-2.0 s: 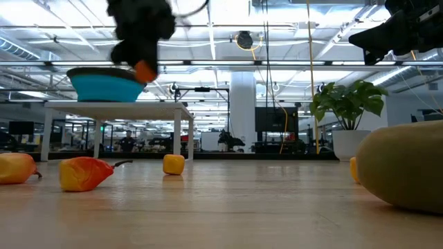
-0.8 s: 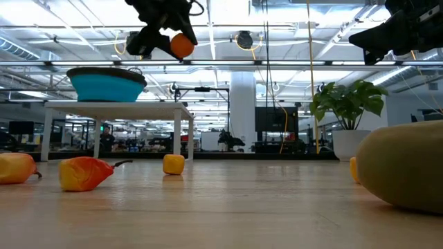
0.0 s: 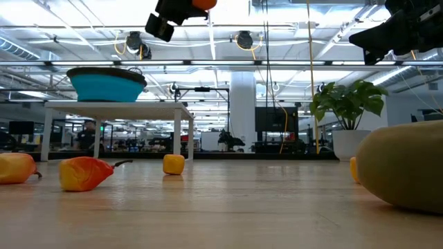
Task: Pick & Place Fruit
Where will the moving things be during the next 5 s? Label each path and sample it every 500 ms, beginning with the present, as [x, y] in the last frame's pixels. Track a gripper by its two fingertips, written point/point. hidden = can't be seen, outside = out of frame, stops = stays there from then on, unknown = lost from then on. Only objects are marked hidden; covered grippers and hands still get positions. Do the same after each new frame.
orange: [204, 0] [192, 22] [152, 39] [127, 48] hidden hidden hidden hidden hidden hidden hidden
robot's left gripper: [207, 14]/outside [194, 36]/[202, 19] [154, 45]/[163, 36] [113, 62]/[125, 60] [89, 72]/[102, 73] [83, 81]/[96, 84] [83, 85]/[96, 88] [81, 82]/[102, 86] [101, 58]/[119, 55] [122, 38]/[133, 32] [135, 15]/[140, 9]

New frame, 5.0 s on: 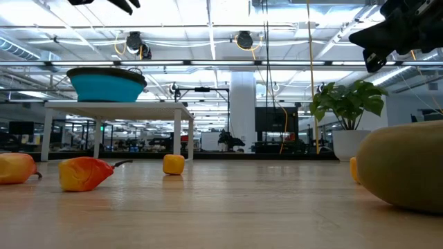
robot's left gripper: [135, 15]/[140, 9] outside outside outside [129, 9]/[129, 8] [108, 13]/[108, 12] [99, 16]/[99, 15] stops
robot's right gripper: [350, 40]/[350, 40] [355, 36]/[355, 36] [349, 31]/[349, 31] [348, 18]/[348, 18] [332, 8]/[332, 8] [319, 18]/[319, 18] [324, 47]/[324, 47] [347, 92]/[343, 94] [368, 92]/[345, 106] [375, 147]/[350, 153] [381, 169]/[355, 171]

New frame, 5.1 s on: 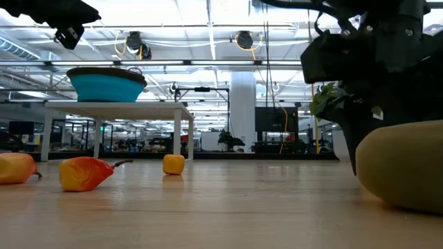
yellow-red pear: hidden hidden [297, 64] hidden hidden hidden [224, 0] [230, 11] stops
robot's left gripper: [99, 17]/[98, 15] [99, 17]/[98, 15] [99, 17]/[98, 15] [100, 17]/[98, 15] [109, 6]/[108, 3] outside outside outside [210, 11]/outside [219, 19]/outside [221, 26]/[232, 7]
robot's right gripper: [384, 171]/[358, 172] [382, 172]/[363, 173] [340, 123]/[331, 127] outside/[242, 9] outside outside outside [224, 16]/[225, 12] stops

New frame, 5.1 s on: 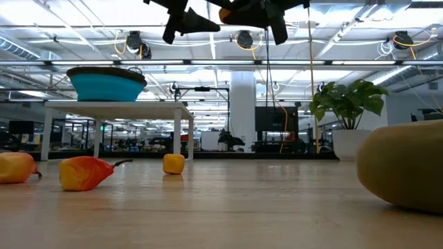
yellow-red pear: [230, 15] [230, 17] [230, 19] [227, 21] [217, 20] [195, 12] [169, 18] [155, 29] hidden hidden hidden
robot's left gripper: [221, 27]/[232, 8] [224, 29]/[233, 11] [228, 22]/[231, 14] [227, 24]/[231, 17] [222, 24]/[225, 18] [198, 14]/[202, 11] [172, 22]/[176, 22] [152, 39]/[156, 40] [139, 63]/[144, 62] [129, 74]/[134, 73] [119, 79]/[125, 79]
robot's right gripper: [225, 19]/[225, 13] [225, 19]/[225, 14] [225, 20]/[225, 14] [229, 31]/[231, 24] [251, 60]/[253, 52] [253, 73]/[253, 72] [250, 43]/[250, 43] [279, 15]/[279, 15] [296, 15]/[296, 15] stops

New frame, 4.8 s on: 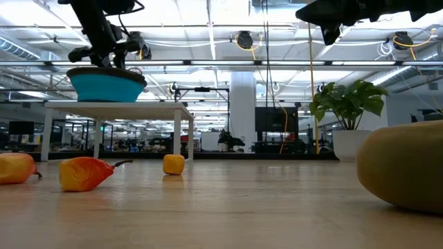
robot's left gripper: [120, 79]/[126, 78] [118, 86]/[124, 85] [119, 86]/[127, 86] [118, 83]/[130, 83] [134, 65]/[143, 60] [144, 42]/[147, 35] [137, 24]/[137, 18] [127, 28]/[127, 28] [116, 53]/[116, 53] [80, 83]/[81, 82] [13, 123]/[22, 121]
robot's right gripper: [296, 15]/[296, 15] [296, 15]/[296, 15] [296, 15]/[296, 15] [296, 15]/[296, 15] [296, 15]/[296, 15] [296, 15]/[296, 15] [297, 21]/[297, 21] [310, 15]/[310, 15] [336, 17]/[336, 17] [350, 12]/[350, 12] [360, 2]/[360, 2]

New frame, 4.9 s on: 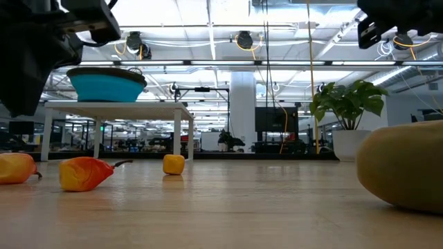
yellow-orange pear: [13, 168] [13, 168] [13, 168] [13, 168] [13, 168] [17, 164] [78, 124] hidden hidden hidden hidden
robot's left gripper: [21, 120]/[27, 118] [7, 129]/[39, 122] outside/[42, 158] outside/[45, 162] outside/[31, 181] outside/[26, 181] [112, 114]/[127, 105] [192, 7]/outside outside outside outside

